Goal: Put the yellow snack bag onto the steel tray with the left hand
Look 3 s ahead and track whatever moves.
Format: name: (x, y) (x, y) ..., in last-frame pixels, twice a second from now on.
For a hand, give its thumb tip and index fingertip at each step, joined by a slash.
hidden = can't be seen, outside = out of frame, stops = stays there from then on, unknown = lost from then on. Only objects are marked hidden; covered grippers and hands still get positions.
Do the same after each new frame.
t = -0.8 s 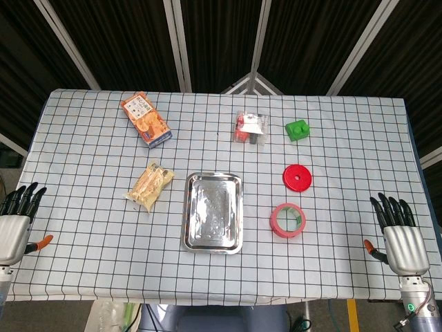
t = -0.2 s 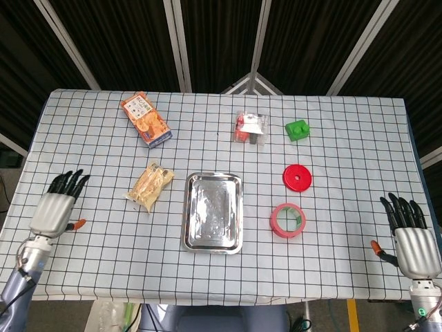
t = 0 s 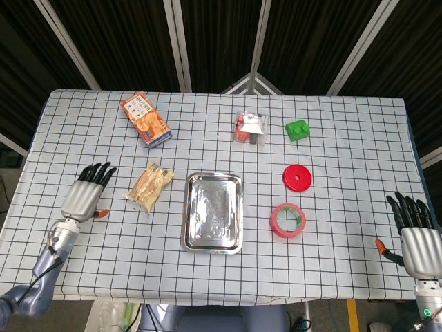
yellow snack bag: (150, 186) (150, 186) (150, 188) (154, 191) (182, 198) (211, 206) (215, 210)
left hand: (109, 211)/(115, 168) (132, 205)/(144, 166) (138, 204)/(150, 169) (146, 204)/(159, 173) (172, 210)/(188, 176) (199, 218)/(219, 181) (203, 223)/(224, 183)
right hand: (377, 240)/(387, 196) (385, 240)/(399, 196) (385, 242)/(397, 198) (384, 244)/(396, 200) (386, 247)/(399, 202) (389, 252)/(403, 207) (389, 257)/(403, 211)

